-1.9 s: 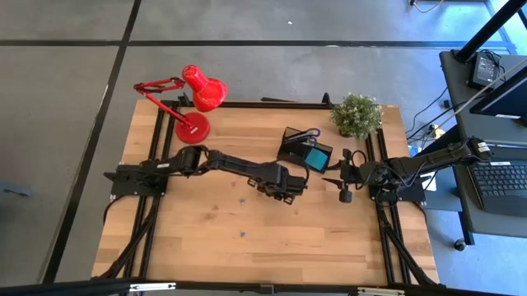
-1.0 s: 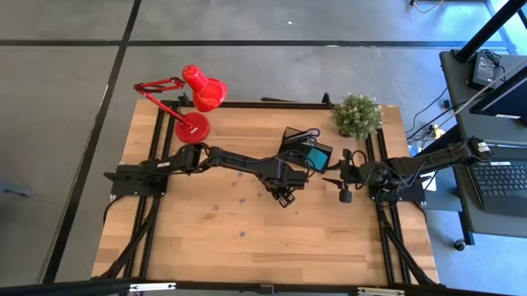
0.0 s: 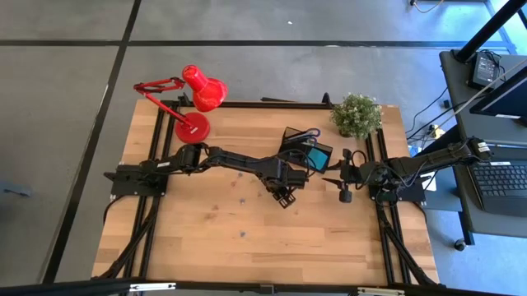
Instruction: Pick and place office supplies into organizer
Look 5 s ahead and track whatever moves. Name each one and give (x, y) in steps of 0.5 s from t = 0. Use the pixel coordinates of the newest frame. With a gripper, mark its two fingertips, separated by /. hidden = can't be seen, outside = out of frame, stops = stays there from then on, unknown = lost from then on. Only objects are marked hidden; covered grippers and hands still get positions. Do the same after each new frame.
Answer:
robot's left gripper: (273, 189)/(278, 195) (270, 189)/(275, 194) (272, 188)/(275, 192) (273, 188)/(275, 190) (279, 185)/(280, 187) (288, 160)/(289, 163) (285, 153)/(287, 155) (284, 152)/(287, 156) (278, 164)/(280, 170) (271, 189)/(267, 193) (267, 197)/(264, 200)

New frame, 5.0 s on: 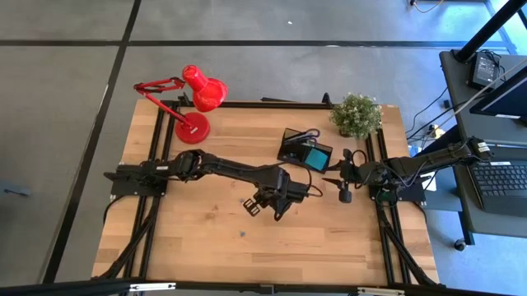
robot's left gripper: (267, 197)/(264, 200) (272, 200)/(269, 203) (280, 199)/(276, 203) (270, 197)/(265, 201) (270, 199)/(266, 202) (260, 190)/(256, 193) (243, 192)/(240, 194) (237, 191)/(234, 193) (250, 187)/(243, 190) (260, 195)/(252, 197) (264, 196)/(257, 197)
robot's right gripper: (322, 179)/(323, 170) (321, 178)/(322, 170) (321, 178)/(322, 169) (321, 175)/(322, 167) (320, 174)/(321, 165) (319, 165)/(322, 157) (319, 163)/(322, 154) stops

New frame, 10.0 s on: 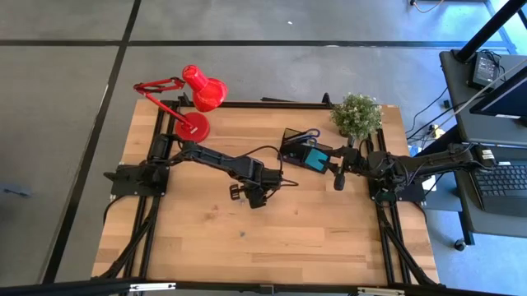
robot's left gripper: (260, 195)/(257, 195) (262, 197)/(258, 198) (263, 197)/(258, 198) (261, 196)/(256, 198) (259, 198)/(256, 198) (268, 189)/(265, 190) (295, 158)/(293, 161) (292, 153)/(291, 156) (289, 151)/(287, 156) (273, 157)/(270, 164) (252, 173)/(247, 179)

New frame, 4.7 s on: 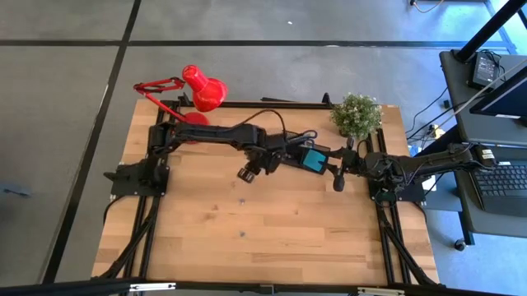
robot's left gripper: (264, 164)/(259, 171) (257, 174)/(253, 180) (255, 176)/(252, 182) (252, 179)/(250, 186) (251, 178)/(249, 185) (250, 179)/(249, 184) (251, 180)/(250, 183) (265, 171)/(264, 174) (282, 153)/(282, 155) (283, 154)/(283, 157) (279, 150)/(278, 156)

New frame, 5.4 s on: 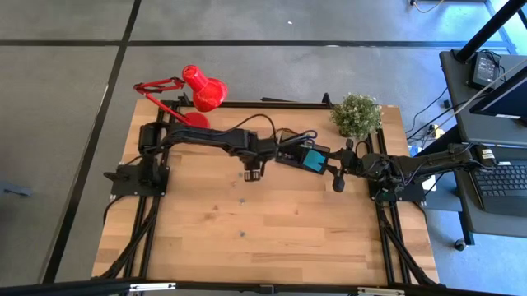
robot's left gripper: (255, 157)/(255, 163) (243, 161)/(247, 166) (238, 169)/(242, 173) (239, 170)/(243, 174) (239, 170)/(244, 174) (238, 174)/(242, 179) (239, 173)/(243, 178) (241, 173)/(242, 175) (263, 161)/(264, 163) (286, 153)/(287, 156) (283, 151)/(284, 155)

